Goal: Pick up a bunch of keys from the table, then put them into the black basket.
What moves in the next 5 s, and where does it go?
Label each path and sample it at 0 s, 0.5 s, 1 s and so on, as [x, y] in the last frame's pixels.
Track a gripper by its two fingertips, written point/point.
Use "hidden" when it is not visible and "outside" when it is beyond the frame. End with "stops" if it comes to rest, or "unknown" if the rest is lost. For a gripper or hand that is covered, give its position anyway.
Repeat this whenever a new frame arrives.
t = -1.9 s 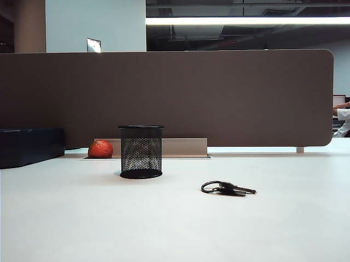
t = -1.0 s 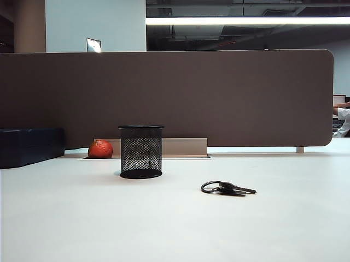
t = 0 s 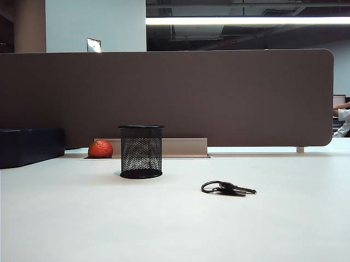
robot's left gripper: outside outside outside outside outside [1, 23]/outside stops
robot's right gripper: outside outside outside outside/[338, 20] [237, 76]/[280, 112] [218, 127]/[260, 151] [207, 168]/[252, 184] [209, 174]/[254, 186] [190, 176]/[232, 187] [193, 183]/[228, 192] [215, 193]/[220, 194]

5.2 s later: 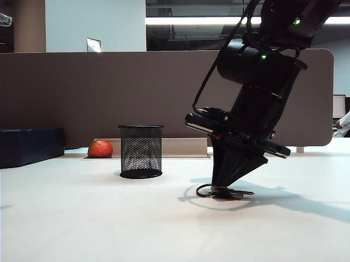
bunch of keys on a ring: [224, 192] [230, 187] [204, 144] [191, 117] [176, 103] [161, 94] [150, 106] [143, 119] [143, 138] [141, 171] [141, 171]
robot's right gripper: [217, 194]/[219, 194] [222, 184]/[223, 184] [204, 131]/[206, 132] [192, 98]/[194, 99] [178, 68]/[180, 68] [162, 83]/[163, 84] [144, 86]/[146, 87] [145, 113]/[147, 113] [146, 120]/[149, 122] [146, 122]/[152, 124] [154, 102]/[155, 102]

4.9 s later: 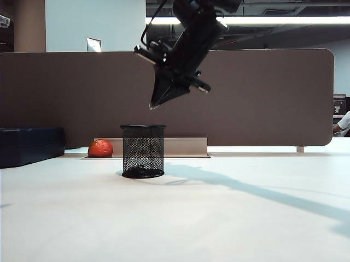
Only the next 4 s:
robot's right gripper: [151, 105]/[152, 106] [186, 72]/[187, 73] [232, 44]/[233, 44] [281, 37]/[282, 37] [345, 35]/[346, 35] outside outside outside outside

